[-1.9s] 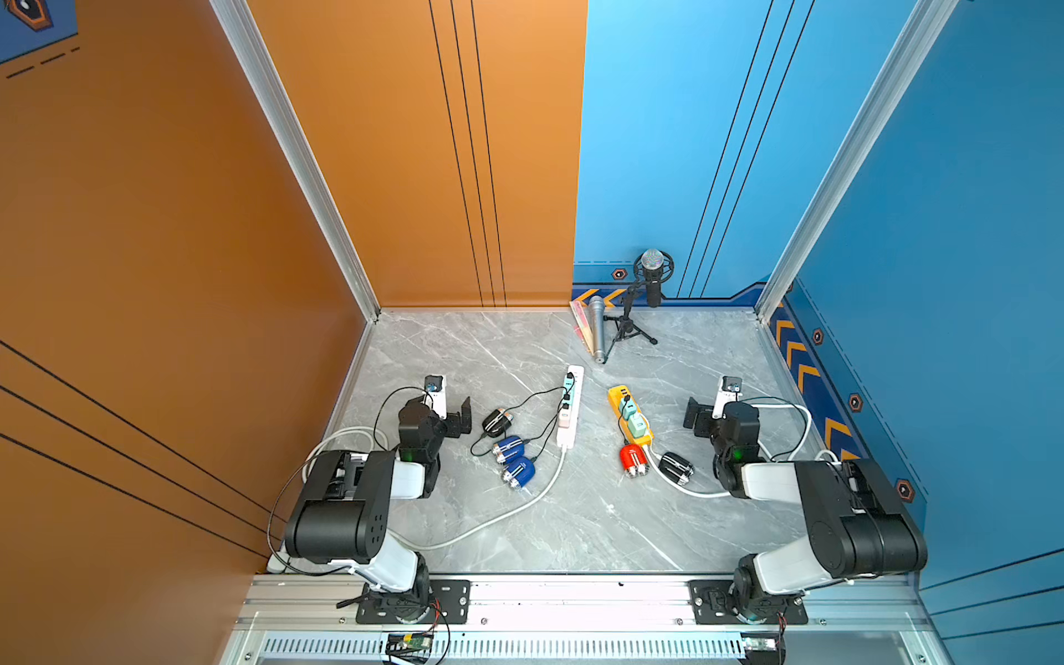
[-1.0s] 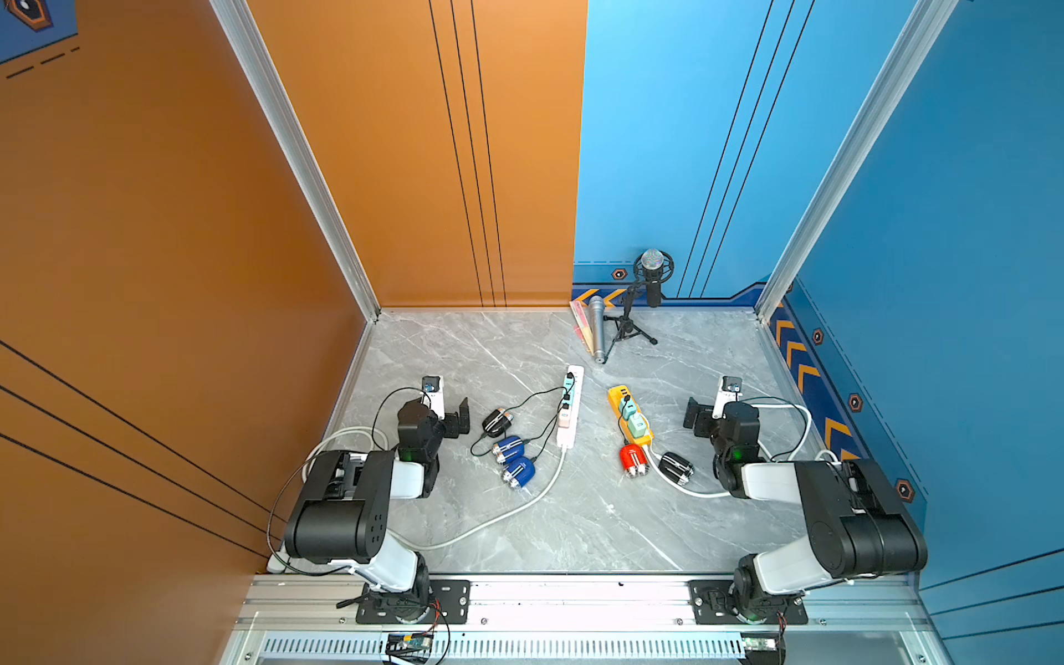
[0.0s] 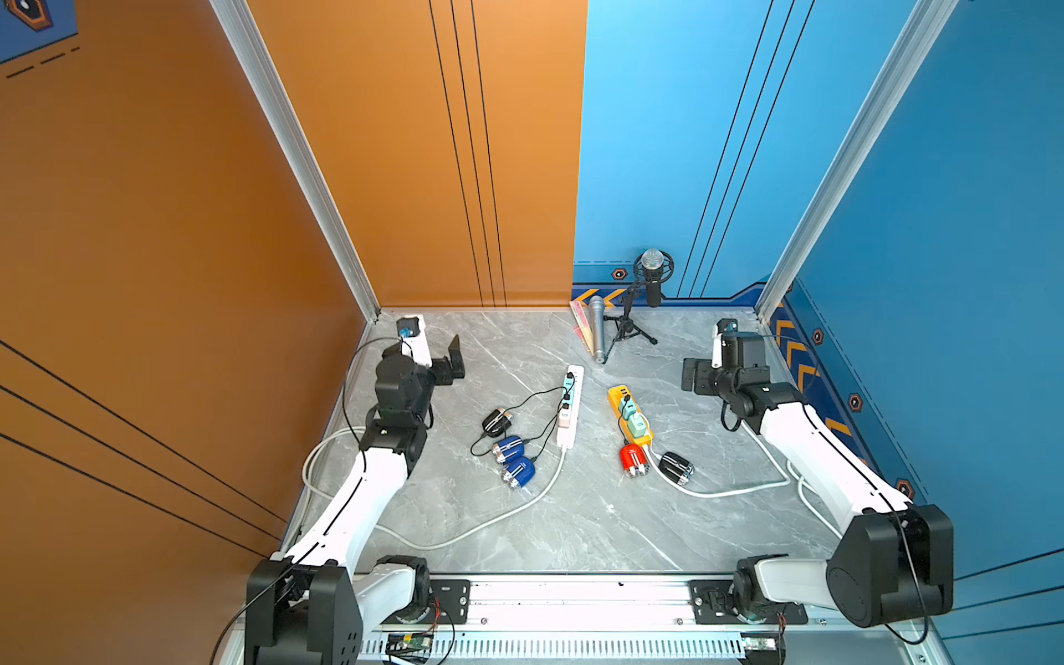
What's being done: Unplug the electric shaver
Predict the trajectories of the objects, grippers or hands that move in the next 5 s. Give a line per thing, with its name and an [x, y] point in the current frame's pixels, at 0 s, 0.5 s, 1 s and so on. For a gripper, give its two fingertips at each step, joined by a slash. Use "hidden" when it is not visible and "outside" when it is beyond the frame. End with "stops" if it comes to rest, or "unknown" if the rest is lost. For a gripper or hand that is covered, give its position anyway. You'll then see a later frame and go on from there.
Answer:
light green plug adapter: [638, 426] [638, 426] [638, 426] [638, 426] [638, 426] [638, 426] [638, 426] [638, 426] [638, 424] [642, 414] [667, 407]
robot's left gripper: [414, 339]/[459, 338] [514, 321]/[556, 333] [583, 346]/[622, 347] [609, 374]/[637, 365] [608, 388]/[631, 376] [601, 398]/[621, 388] [602, 402]/[620, 393] stops
robot's right gripper: [685, 368]/[729, 370] [657, 394]/[700, 387] [673, 409]/[715, 399] [658, 437]/[689, 430] [643, 437]/[666, 431] [635, 432]/[655, 426] [634, 436]/[652, 432] [633, 433]/[644, 431] [635, 433]/[646, 430] [638, 422]/[649, 419] [665, 418]/[676, 417]

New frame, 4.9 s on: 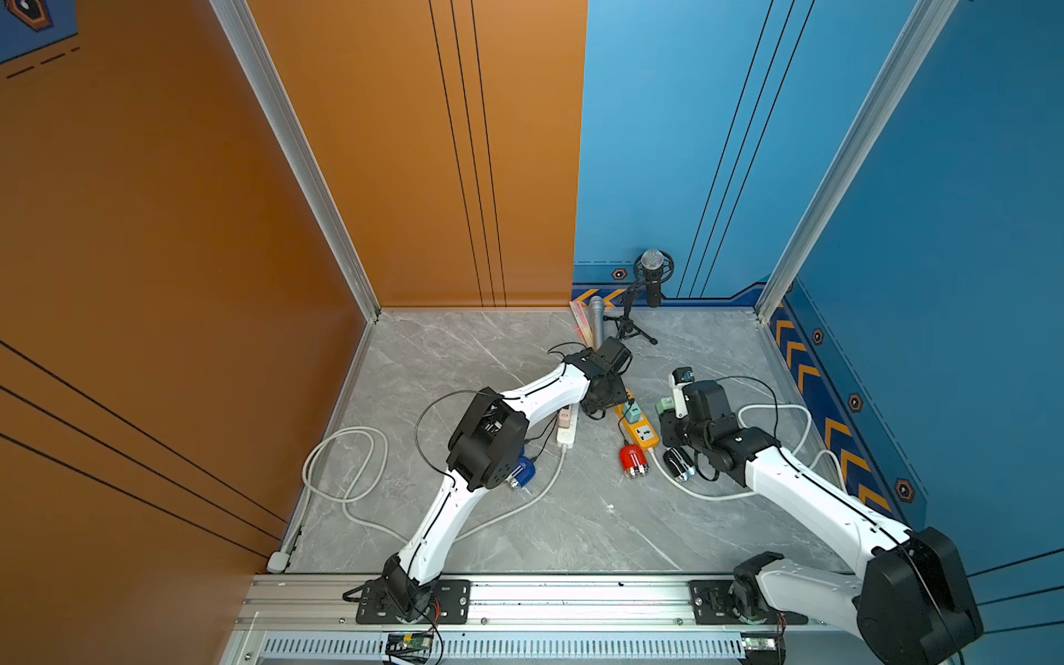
light green plug adapter: [667, 407] hidden hidden hidden hidden [693, 406] hidden hidden hidden hidden [692, 406]
thin white charging cable: hidden [675, 432] [683, 429] [690, 427] [694, 426] [698, 424] hidden hidden hidden hidden hidden
robot's left gripper: [599, 406]/[622, 398] [592, 405]/[626, 399] [592, 385]/[631, 382] [593, 377]/[634, 379] [600, 375]/[641, 381] [612, 366]/[653, 374] [612, 364]/[653, 372] [611, 367]/[651, 376] [612, 367]/[652, 376] [614, 369]/[653, 378] [637, 386]/[673, 390]
robot's right gripper: [661, 418]/[672, 416] [677, 421]/[688, 423] [689, 409]/[699, 413] [687, 403]/[700, 409] [690, 403]/[721, 413] [696, 408]/[736, 418] [678, 453]/[715, 461] [673, 458]/[703, 465] [676, 461]/[705, 469] [677, 460]/[702, 466] [679, 455]/[704, 460]

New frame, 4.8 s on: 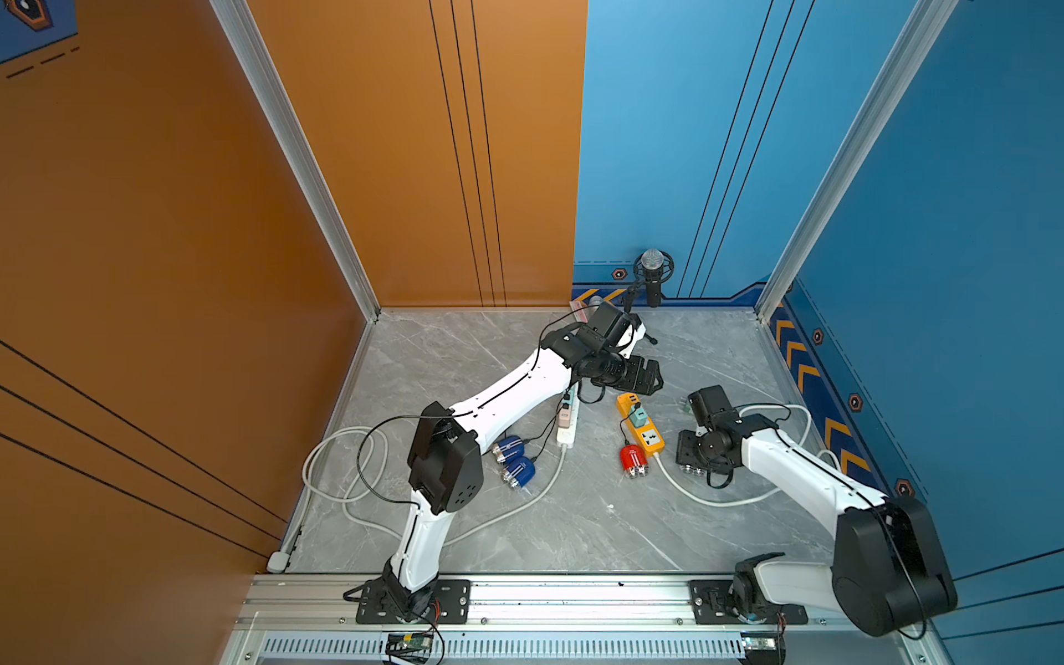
black electric shaver: [690, 457] [691, 462] [691, 465] [690, 463] [690, 459] [691, 456] [691, 454] [697, 467] [717, 463] [739, 440] [732, 401]
robot's left gripper: [626, 380]/[663, 386] [655, 405]/[690, 405] [663, 417]/[692, 411] [679, 430]/[702, 425] [686, 431]/[700, 427] [692, 427]/[695, 426] [694, 428]/[696, 427] [688, 407]/[690, 406] [695, 413]/[697, 412] [703, 439]/[713, 436] [678, 446]/[714, 436]
robot's right gripper: [679, 455]/[704, 461] [678, 460]/[702, 464] [675, 458]/[698, 461] [671, 455]/[693, 458] [670, 449]/[693, 452] [671, 447]/[695, 451] [675, 450]/[699, 455] [678, 472]/[703, 479] [701, 452]/[727, 463] [729, 431]/[755, 443] [728, 404]/[754, 415]

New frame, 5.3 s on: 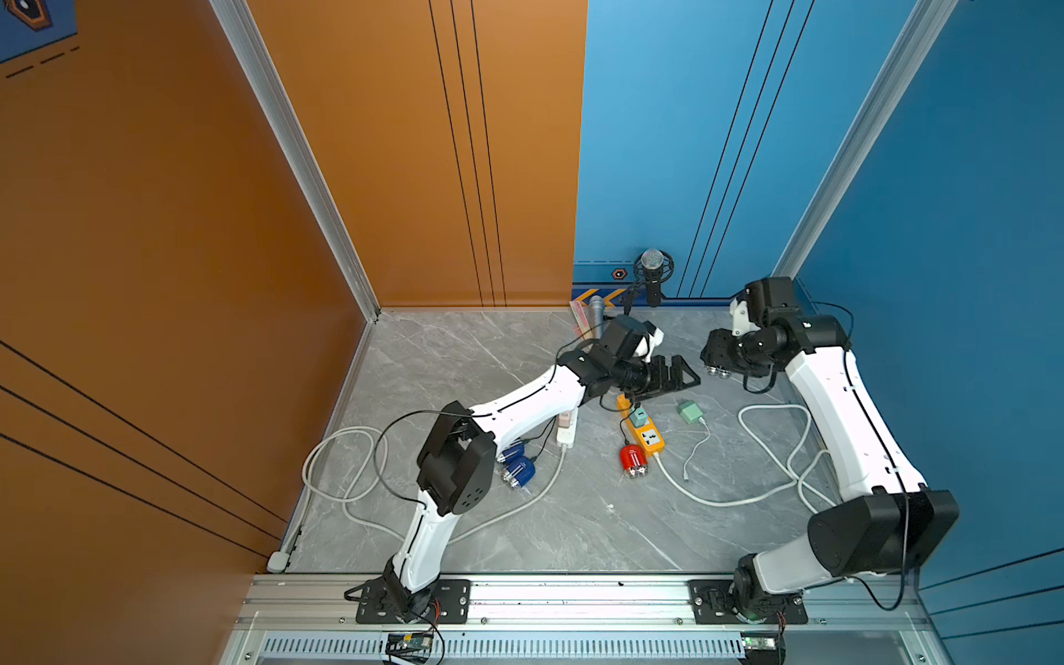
black electric shaver: [720, 362] [605, 347] [547, 354] [533, 370] stops
thin white charging cable: [698, 444] hidden hidden [698, 444] [698, 444] [698, 444] [698, 444] [698, 444] [697, 444] [690, 444] [677, 409]
robot's left gripper: [664, 390]/[698, 381] [515, 344]/[548, 330] [450, 376]/[484, 356] [445, 387]/[478, 367] [442, 391]/[475, 371] [449, 395]/[482, 376] [468, 380]/[502, 363] [474, 376]/[509, 360] [471, 375]/[507, 360] [464, 374]/[500, 358] [451, 382]/[486, 364]
robot's right gripper: [702, 356]/[728, 362] [575, 310]/[598, 311] [526, 359]/[547, 357] [526, 373]/[546, 370] [520, 375]/[541, 372] [517, 368]/[544, 365] [611, 288]/[646, 288] [692, 404]/[727, 406] [680, 416]/[708, 415] [682, 414]/[697, 414] [665, 370]/[681, 369]

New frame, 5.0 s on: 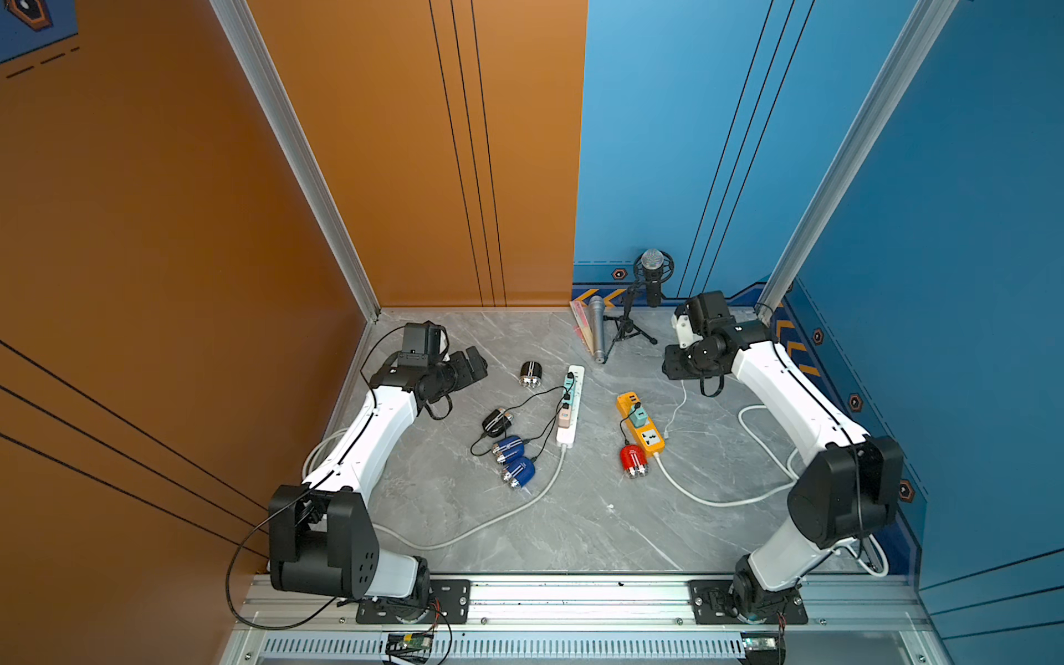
light green plug adapter: hidden [517, 301] [490, 336] hidden hidden hidden hidden [471, 384] stops
thin white charging cable: [677, 409] [573, 370] [496, 392] [465, 424] [460, 427] [459, 427] [459, 427] hidden hidden [459, 427] [459, 427]
robot's left gripper: [451, 382]/[486, 364] [425, 386]/[459, 364] [396, 401]/[431, 373] [393, 413]/[429, 384] [396, 422]/[432, 394] [396, 423]/[433, 395] [440, 376]/[482, 358] [551, 356]/[594, 351] [593, 381]/[632, 371] [598, 399]/[632, 386] [598, 407]/[626, 395]
robot's right gripper: [665, 370]/[681, 369] [567, 313]/[584, 310] [477, 350]/[492, 348] [454, 371]/[469, 368] [466, 387]/[480, 384] [457, 382]/[485, 377] [487, 300]/[521, 295] [658, 357]/[691, 356] [654, 417]/[678, 415] [641, 419]/[661, 416] [636, 420]/[651, 417]

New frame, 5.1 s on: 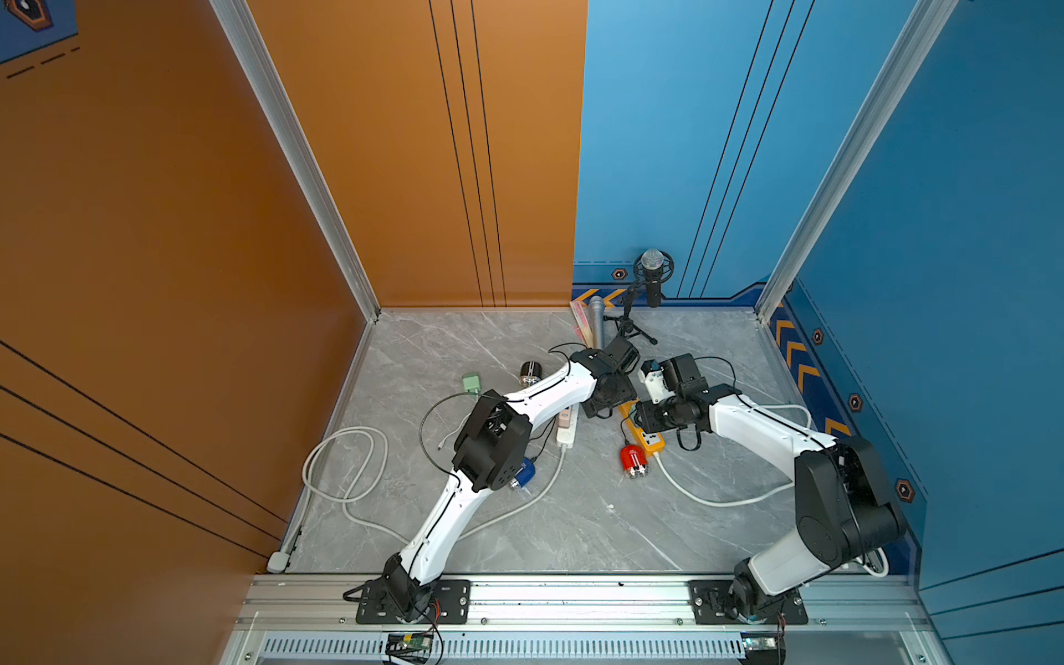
teal plug adapter: [638, 417] hidden hidden hidden hidden [650, 411] hidden hidden hidden [628, 489] [628, 489]
robot's left gripper: [598, 407]/[626, 394] [598, 412]/[624, 399] [601, 415]/[629, 401] [603, 415]/[629, 402] [604, 415]/[630, 402] [603, 414]/[632, 401] [594, 407]/[630, 395] [594, 374]/[633, 365] [578, 370]/[618, 363] stops
robot's right gripper: [636, 420]/[650, 416] [637, 420]/[650, 418] [637, 421]/[648, 418] [639, 419]/[649, 417] [642, 405]/[652, 403] [651, 414]/[661, 411] [652, 441]/[663, 439] [638, 464]/[648, 462] [633, 487]/[643, 484] [631, 500]/[644, 497] [632, 502]/[657, 496]

